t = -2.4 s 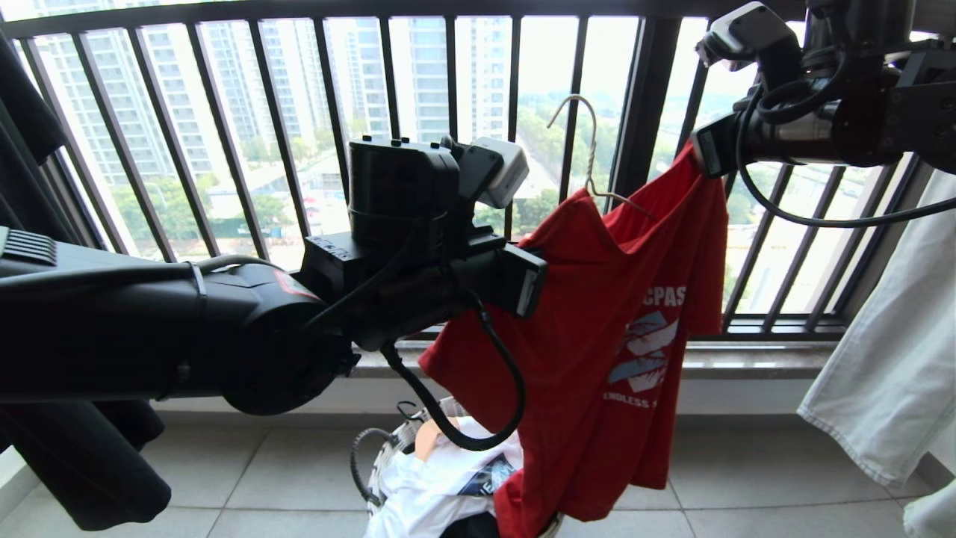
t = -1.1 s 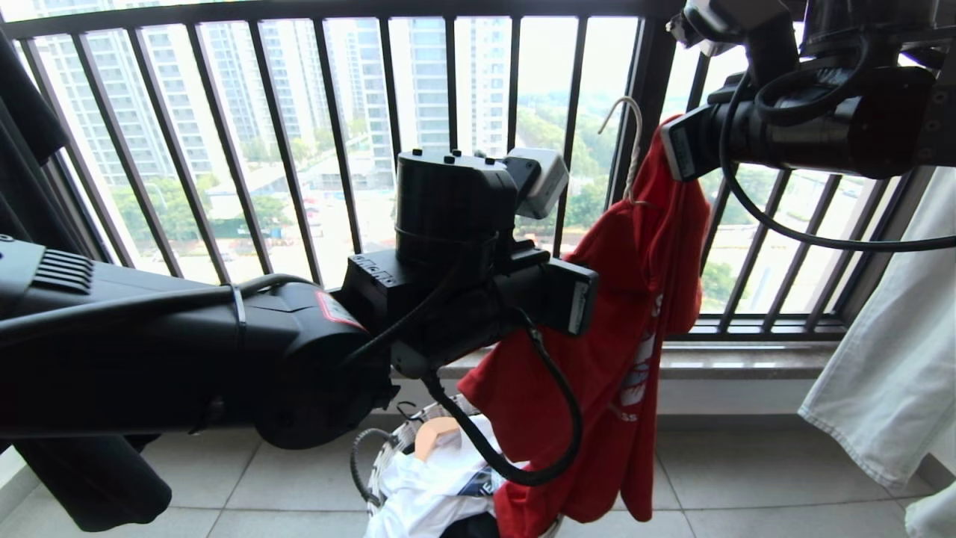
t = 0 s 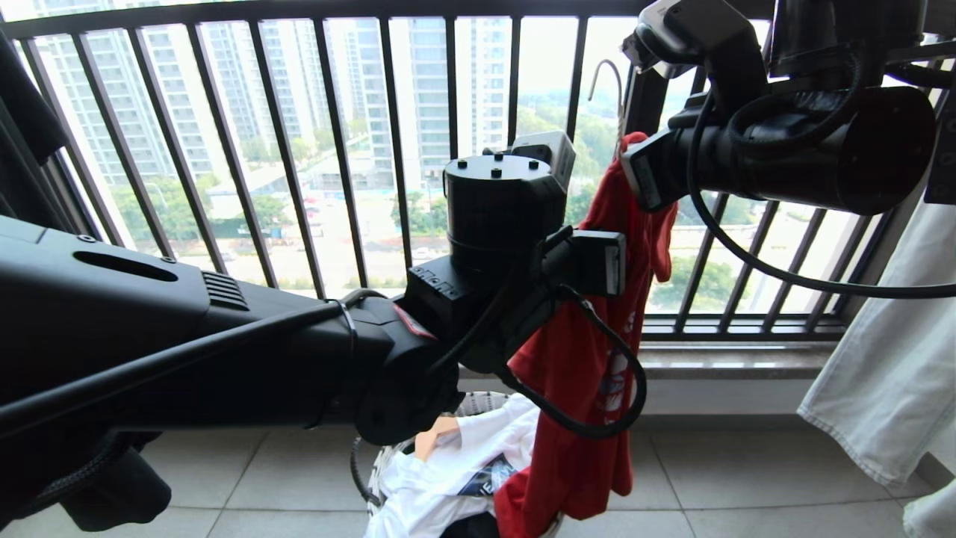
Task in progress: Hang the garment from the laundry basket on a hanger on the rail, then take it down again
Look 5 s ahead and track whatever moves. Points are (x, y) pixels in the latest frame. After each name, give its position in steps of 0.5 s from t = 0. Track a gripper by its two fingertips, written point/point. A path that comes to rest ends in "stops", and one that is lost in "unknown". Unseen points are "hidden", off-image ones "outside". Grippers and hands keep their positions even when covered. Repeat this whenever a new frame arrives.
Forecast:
red printed T-shirt: (586, 341) (586, 338) (574, 330) (567, 314) (545, 356) (524, 395) (510, 416) (500, 428) (500, 420) (500, 412) (515, 415)
white wire hanger: (614, 170) (613, 165) (605, 152) (586, 135) (583, 185) (581, 231) (575, 252) (571, 262) (573, 251) (575, 240) (578, 254)
robot's left gripper: (596, 225)/(604, 225) (598, 220)/(606, 221) (593, 199)/(602, 198) (570, 181)/(578, 180) (547, 233)/(554, 232) (512, 299)/(517, 300) (496, 336)/(500, 338) (451, 340)/(451, 344) (430, 346)/(428, 352) (416, 339)/(413, 345) (404, 324)/(400, 330)
robot's right gripper: (637, 150)/(638, 149) (615, 159)/(635, 147) (598, 165)/(664, 125) (688, 143)/(731, 119) (751, 133)/(753, 132) (776, 199)/(783, 193) (752, 300)/(774, 235) (693, 355)/(706, 256) (655, 357)/(661, 246) (623, 352)/(620, 275) (606, 330)/(606, 323)

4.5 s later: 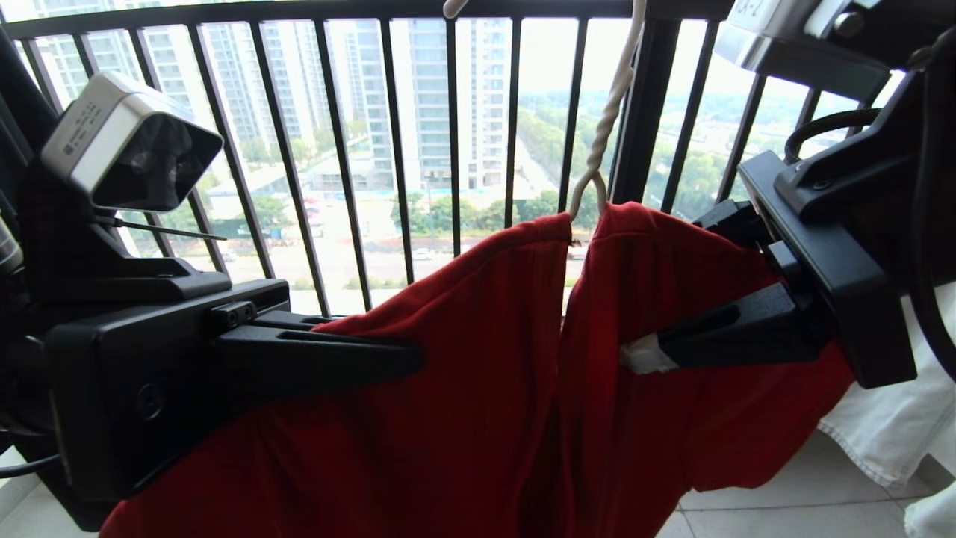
red printed T-shirt: (500, 411) (515, 415) (515, 412) (503, 414) (490, 415) (501, 415) (515, 408) (551, 398) (586, 388) (629, 379) (690, 373)
white wire hanger: (575, 239) (578, 254) (575, 248) (537, 250) (499, 251) (501, 250) (526, 236) (567, 224) (608, 211) (662, 202) (743, 197)
robot's left gripper: (414, 338)/(412, 345) (403, 322)/(400, 328) (405, 313)/(402, 319) (399, 296)/(397, 302) (401, 286)/(400, 290) (404, 276)/(399, 311) (379, 237)/(376, 277) (334, 190)/(335, 212) (322, 173)/(324, 179) (321, 168)/(321, 168) (286, 185)/(287, 185)
robot's right gripper: (621, 352)/(618, 279) (606, 329)/(605, 322) (598, 332)/(598, 325) (549, 317)/(550, 311) (526, 322)/(527, 316) (530, 320)/(531, 314) (557, 312)/(557, 306) (582, 311)/(582, 305) (612, 294)/(613, 289) (683, 253)/(684, 249) (777, 220)/(780, 218)

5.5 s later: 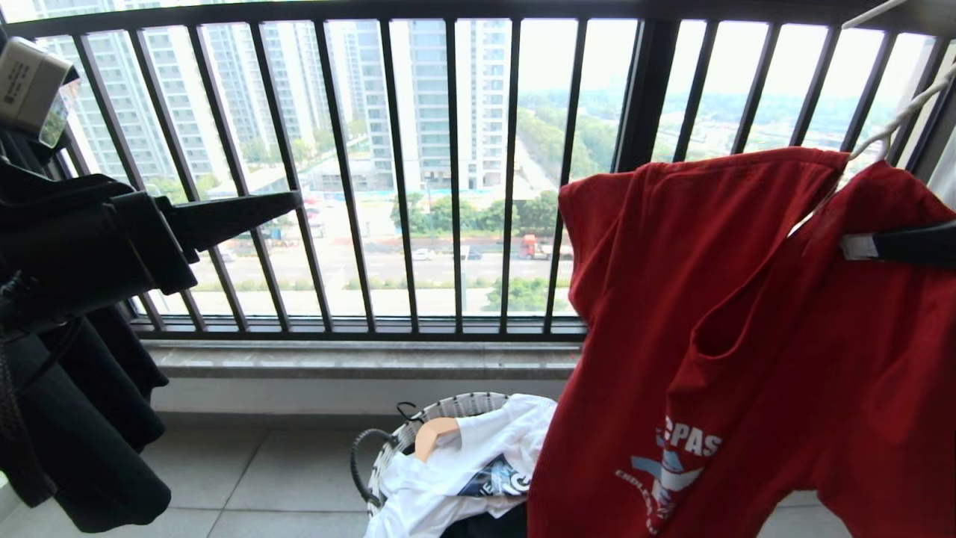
red printed T-shirt: (754, 366) (771, 370) (786, 365) (796, 362) (791, 365) (796, 380) (799, 388) (797, 385) (794, 381) (780, 374) (719, 355)
white wire hanger: (829, 191) (869, 208) (894, 214) (904, 213) (907, 217) (911, 249) (914, 264) (911, 261) (908, 256) (885, 242) (781, 200)
robot's left gripper: (294, 195)/(295, 195) (286, 187)/(287, 187) (277, 178)/(278, 178) (270, 171)/(271, 170) (267, 170)/(267, 170) (261, 172)/(262, 172) (252, 171)/(253, 171) (250, 170)/(250, 169) (228, 156)/(228, 156) (214, 146)/(214, 146) (233, 157)/(233, 157)
robot's right gripper: (844, 242)/(848, 240) (909, 261)/(914, 259) (935, 272)/(940, 270) (953, 272)/outside outside (955, 313)/outside outside outside outside (935, 307)/(939, 305) (781, 266)/(786, 264)

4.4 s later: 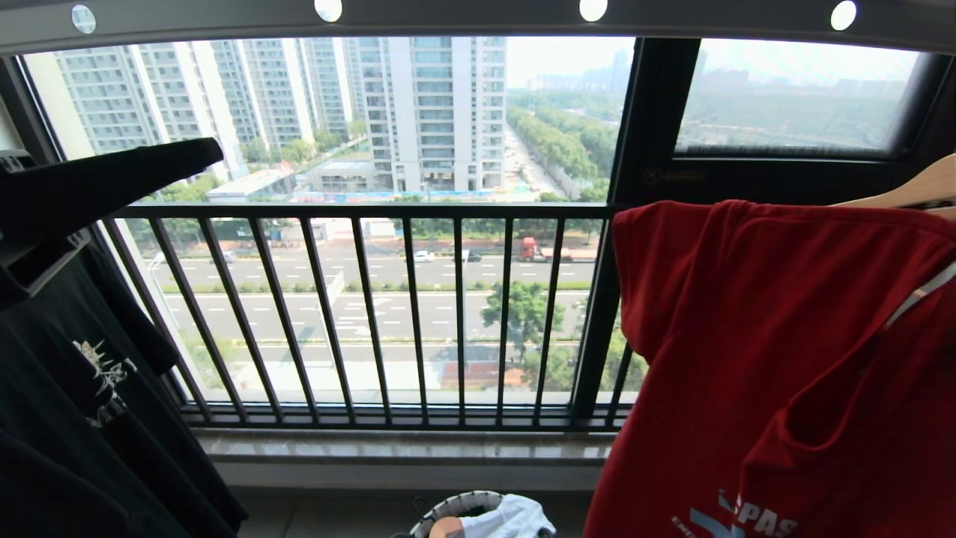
red printed T-shirt: (792, 378) (731, 358) (662, 337) (597, 319) (563, 312) (547, 307) (567, 303) (569, 309) (565, 316) (566, 322) (556, 328)
white wire hanger: (905, 251) (802, 208) (706, 172) (638, 153) (598, 150) (573, 146) (581, 142) (580, 148) (574, 153) (569, 161) (564, 167)
robot's left gripper: (213, 146)/(214, 146) (230, 155)/(230, 155) (238, 160)/(238, 160) (242, 163)/(243, 163) (240, 161)/(241, 161) (236, 157)/(237, 156) (233, 154)/(233, 154) (229, 152)/(230, 151) stops
robot's right gripper: (953, 323)/outside (807, 274)/(811, 272) (692, 224)/(697, 223) (624, 204)/(629, 203) (587, 199)/(592, 197) (582, 190)/(586, 188) (589, 184)/(594, 183) (590, 191)/(595, 190) (588, 195)/(592, 193) (574, 208)/(608, 192) (581, 273)/(647, 238)

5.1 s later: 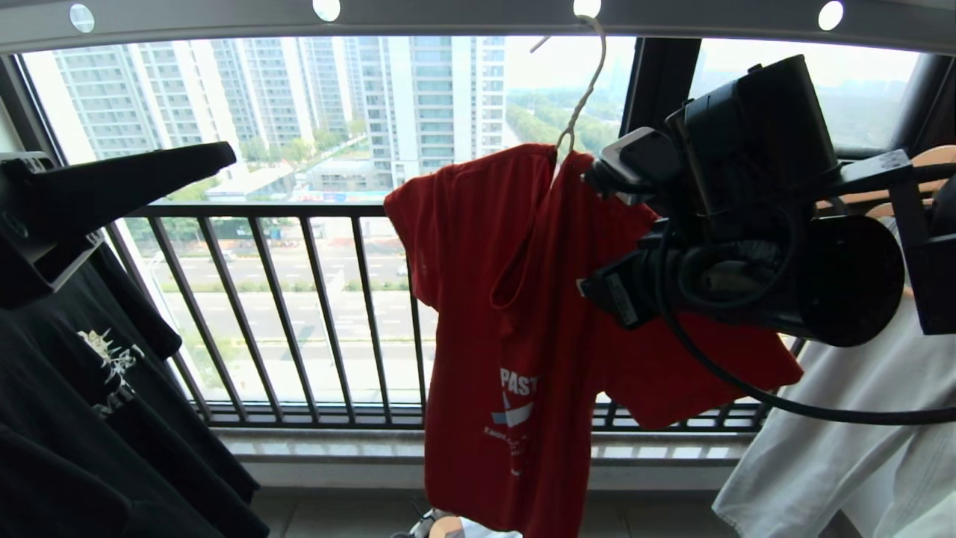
red printed T-shirt: (553, 329) (550, 330) (583, 332) (585, 340) (594, 348) (602, 355) (609, 362) (609, 367) stops
white wire hanger: (563, 167) (563, 169) (583, 170) (590, 170) (588, 171) (585, 172) stops
robot's left gripper: (226, 149)/(226, 149) (219, 146)/(219, 146) (215, 143)/(215, 143) (212, 142)/(213, 141) (194, 130)/(194, 130) (190, 133)/(189, 133) (178, 128)/(177, 127) (179, 130)/(178, 129) (184, 133)/(184, 132) (194, 139)/(194, 138) (200, 142)/(200, 142)
robot's right gripper: (586, 283)/(655, 246) (636, 349)/(716, 302) (693, 378)/(741, 347) (749, 387)/(751, 385) (763, 426)/(765, 425) (769, 456)/(771, 455) (759, 459)/(786, 439) (777, 429)/(837, 375) (791, 361)/(855, 296) (700, 299)/(772, 241) (651, 265)/(721, 218)

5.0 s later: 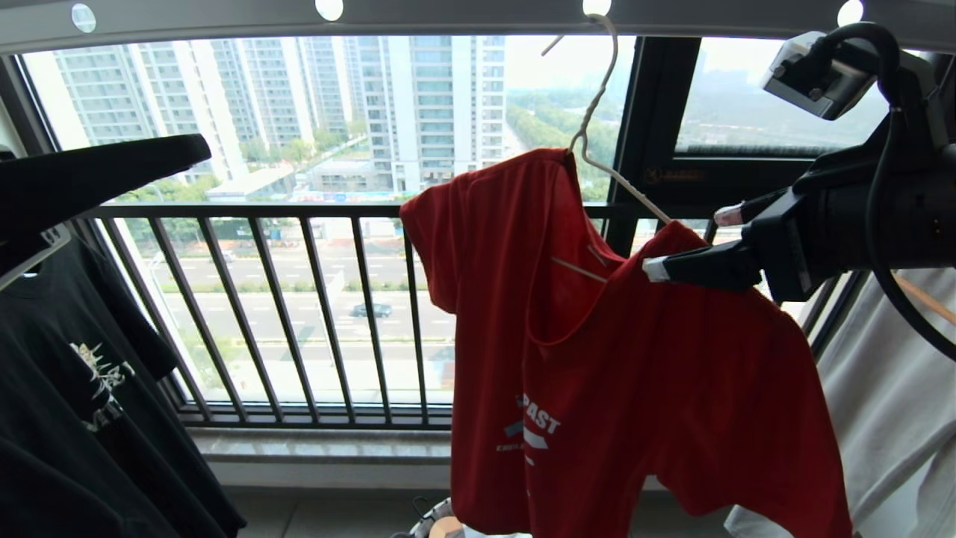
robot's left gripper: (200, 142)/(200, 142) (201, 142)/(201, 142) (226, 186)/(226, 187) (399, 220)/(399, 220) (499, 216)/(530, 220) (504, 217)/(563, 236) (507, 211)/(550, 228) (523, 204)/(525, 205) (487, 163)/(490, 164) (469, 200)/(471, 200) (459, 202)/(478, 203)
robot's right gripper: (651, 265)/(721, 218) (628, 266)/(663, 240) (643, 262)/(647, 259) (658, 271)/(662, 267) (657, 271)/(660, 267) (656, 271)/(659, 267) (655, 271)/(659, 268) (656, 274)/(660, 271) stops

